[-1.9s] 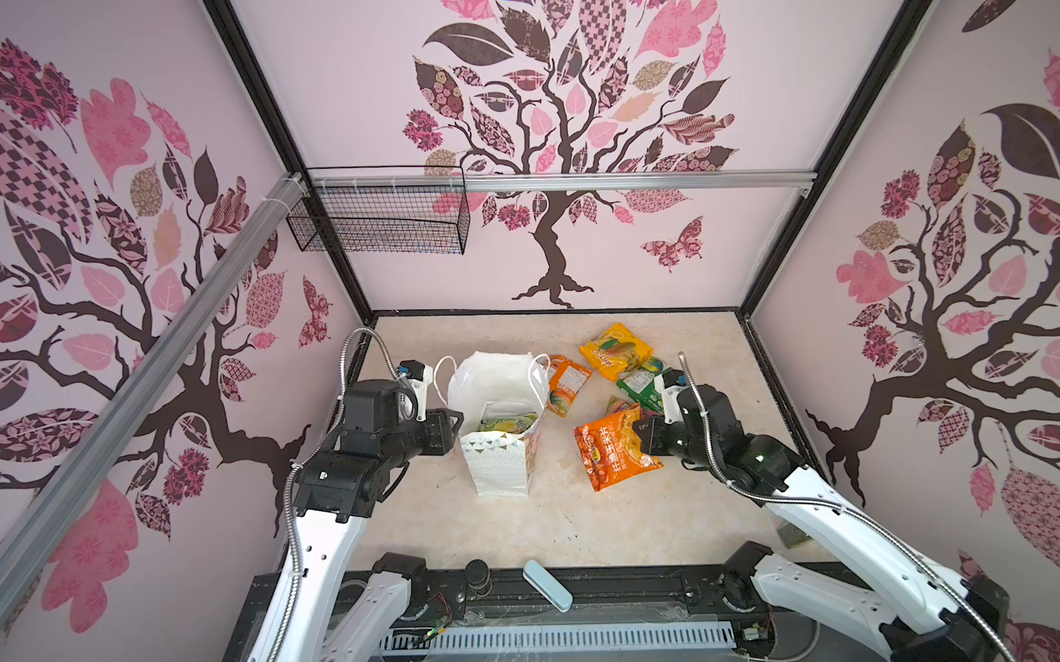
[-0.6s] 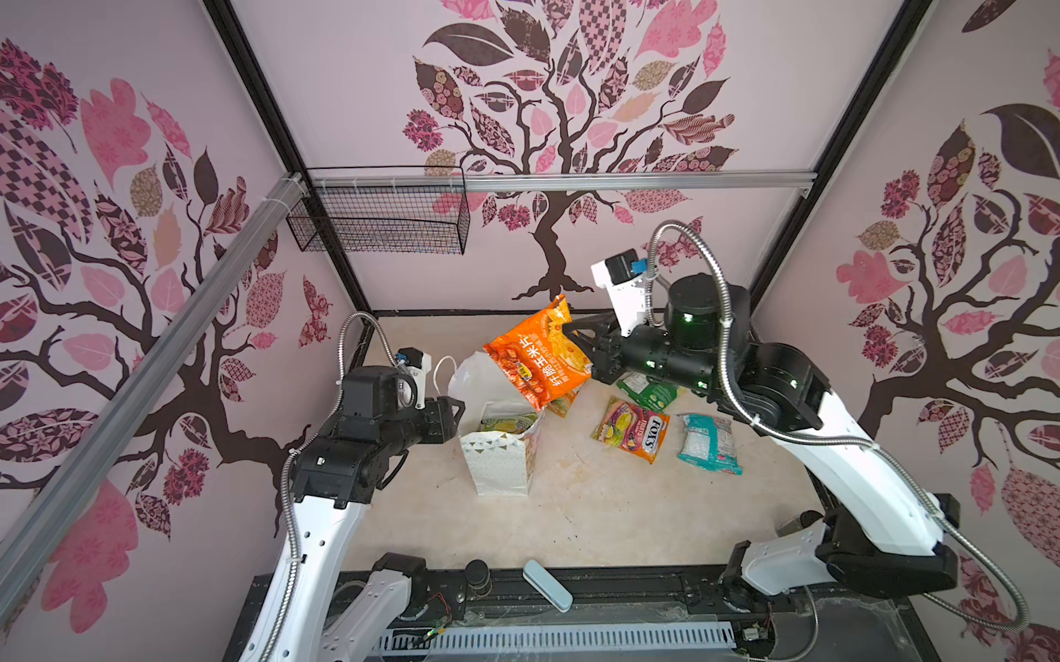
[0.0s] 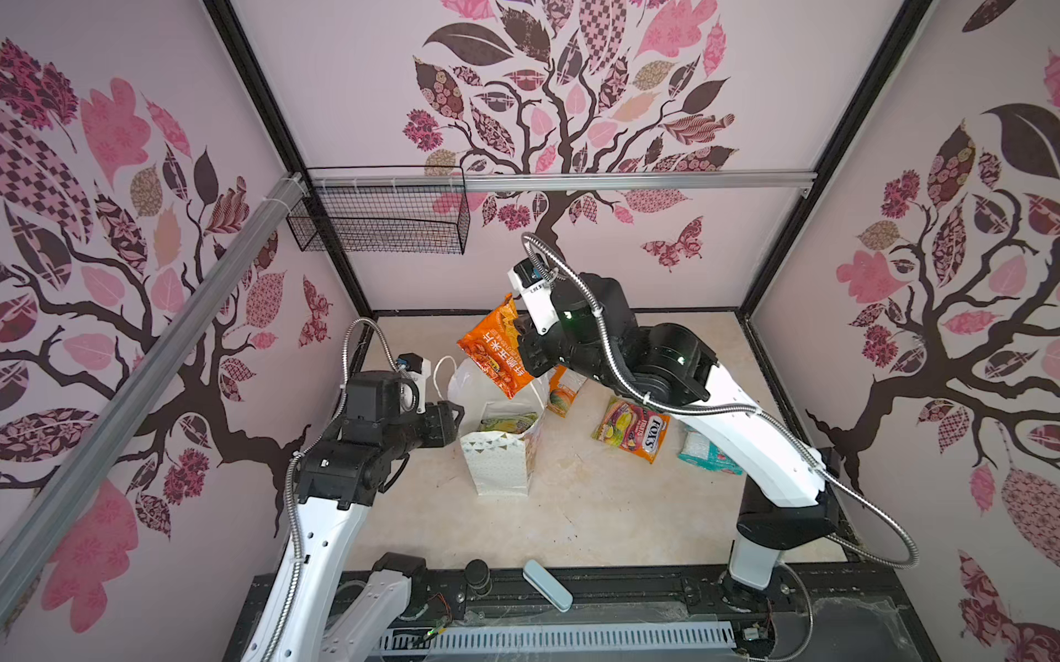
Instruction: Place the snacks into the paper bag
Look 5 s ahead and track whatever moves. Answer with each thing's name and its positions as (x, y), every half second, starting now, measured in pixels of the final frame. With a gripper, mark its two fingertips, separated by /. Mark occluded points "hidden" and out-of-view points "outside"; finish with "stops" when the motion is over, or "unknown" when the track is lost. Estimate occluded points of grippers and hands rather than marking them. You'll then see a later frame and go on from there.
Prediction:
large orange snack bag: (504, 346) (499, 359) hidden hidden (507, 402) stops
right gripper: (515, 324)/(517, 331) (497, 351)/(500, 356) (490, 379)/(495, 382) (485, 387)/(490, 391) (480, 386)/(489, 389) (474, 389)/(499, 382) (486, 382)/(512, 379) (542, 377)/(565, 385) (607, 396)/(631, 400) (638, 422)/(655, 418) (639, 434)/(655, 424)

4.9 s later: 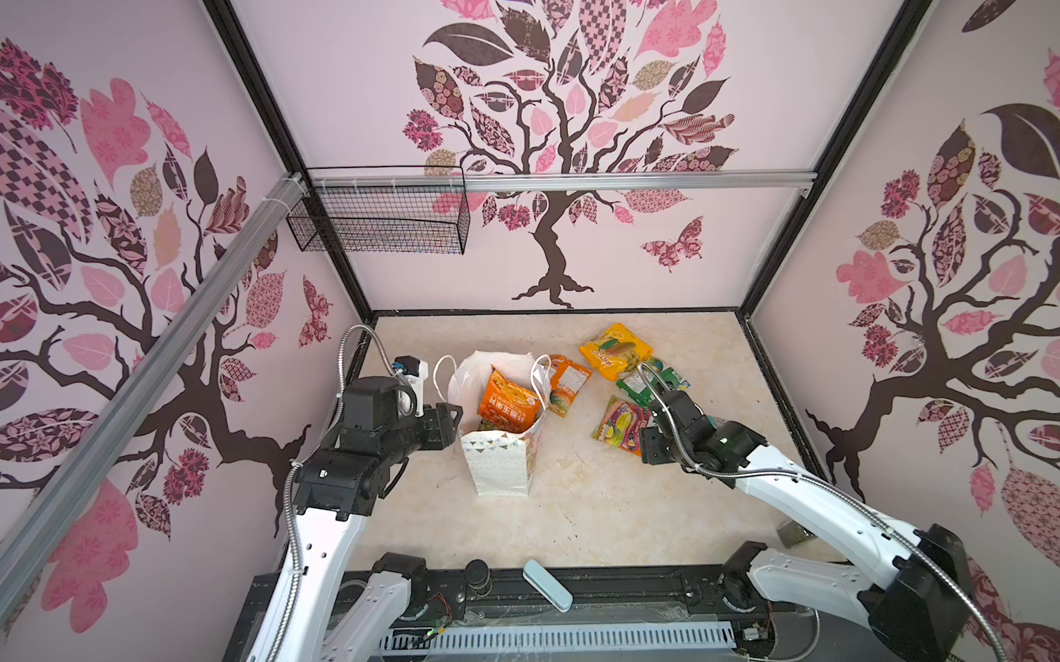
orange and pink Fox's candy bag: (633, 429) (630, 427) (629, 427) (629, 427) (628, 426) (628, 425) (629, 426) (632, 425) (636, 418) (633, 395) (626, 383)
right gripper: (639, 432)/(656, 424) (637, 438)/(653, 424) (635, 441)/(651, 425) (634, 441)/(650, 427) (636, 438)/(646, 431) (637, 437)/(642, 435) (637, 436)/(642, 435) (639, 432)/(642, 432) (638, 423)/(639, 426) (631, 397)/(632, 402) (625, 383)/(626, 387)

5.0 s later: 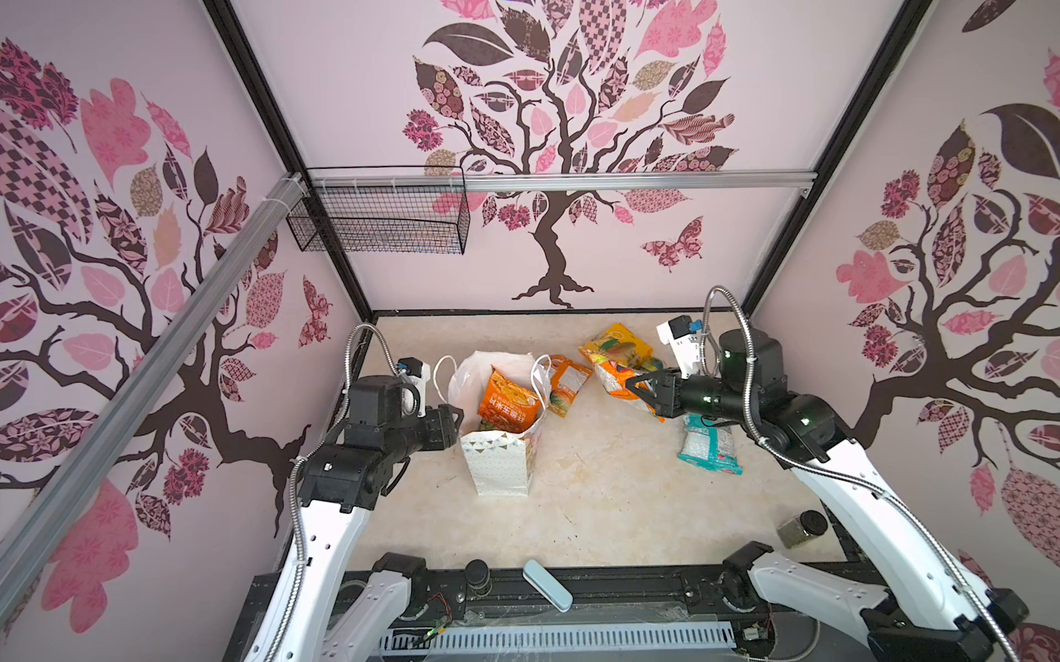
orange and pink Fox's candy bag: (626, 382) (601, 360) (547, 365) (515, 386) (499, 397) (490, 409) (495, 401) (489, 386) (494, 390) (499, 396) (493, 409)
right gripper: (624, 382)/(626, 386) (604, 357)/(604, 362) (553, 362)/(555, 367) (515, 380)/(516, 385) (497, 389)/(499, 394) (487, 404)/(489, 409) (489, 394)/(490, 399) (483, 378)/(484, 383) (488, 380)/(489, 385) (490, 386)/(492, 391) (486, 384)/(495, 393)

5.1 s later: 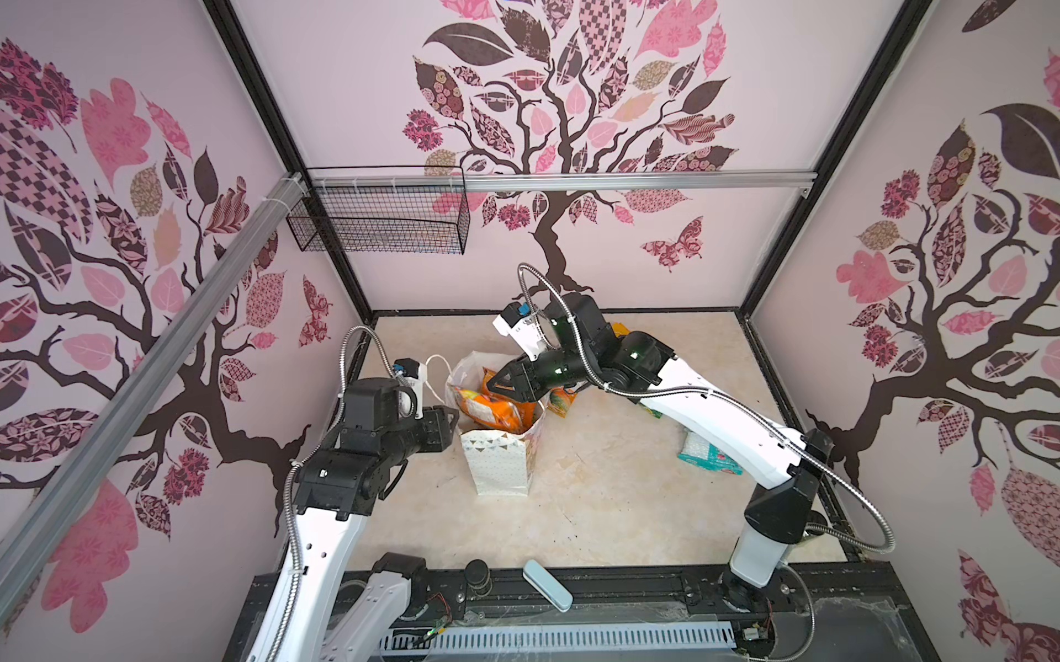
teal candy bag: (709, 444) (709, 444) (709, 444) (709, 444) (709, 444) (709, 444) (709, 444) (709, 444) (701, 445) (685, 448) (670, 451)
left gripper: (459, 412)/(457, 419) (459, 412)/(457, 419) (455, 401)/(453, 407) (451, 390)/(451, 398) stops
right gripper: (485, 384)/(495, 394) (493, 373)/(501, 386) (528, 373)/(540, 385) (609, 382)/(624, 390) (648, 402)/(664, 405) (660, 413)/(678, 415) (666, 421)/(683, 415) (673, 428)/(688, 413) (668, 433)/(682, 419) (653, 434)/(667, 431) (638, 435)/(652, 444)

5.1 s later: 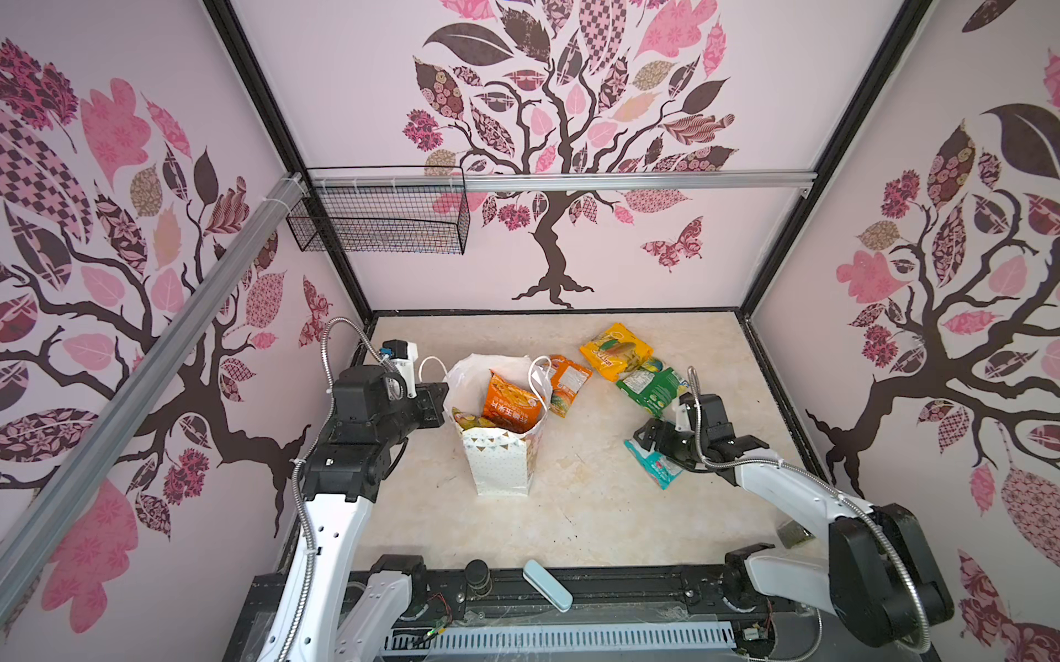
teal candy bag: (666, 452) (660, 449) (654, 445) (654, 445) (653, 445) (650, 445) (646, 445) (638, 435) (629, 420) (627, 393) (616, 362)
right gripper: (634, 435)/(648, 447) (632, 446)/(648, 441) (629, 457)/(649, 435) (628, 457)/(647, 437) (630, 457)/(643, 442) (631, 454)/(640, 445) (631, 450)/(636, 447) (636, 440)/(639, 439) (633, 425)/(636, 427) (630, 399)/(632, 404) (617, 368)/(618, 373)

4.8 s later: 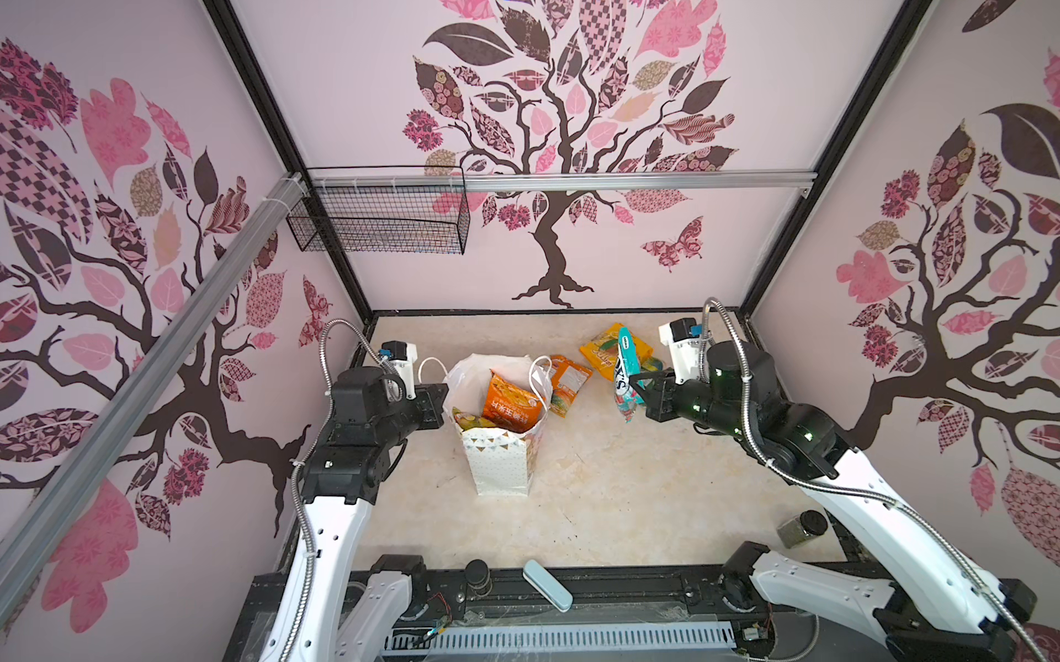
teal candy bag: (629, 372) (596, 347) (563, 321) (508, 346) (497, 355) (498, 361) (495, 367) (488, 388) (484, 410) stops
right gripper: (629, 379)/(631, 384) (598, 352)/(599, 357) (567, 324)/(567, 329) (510, 348)/(511, 353) (500, 359)/(501, 364) (501, 366)/(503, 371) (499, 375)/(500, 380) (487, 385)/(500, 392) (505, 374)/(530, 386) (566, 333)/(587, 346) (609, 337)/(627, 345)

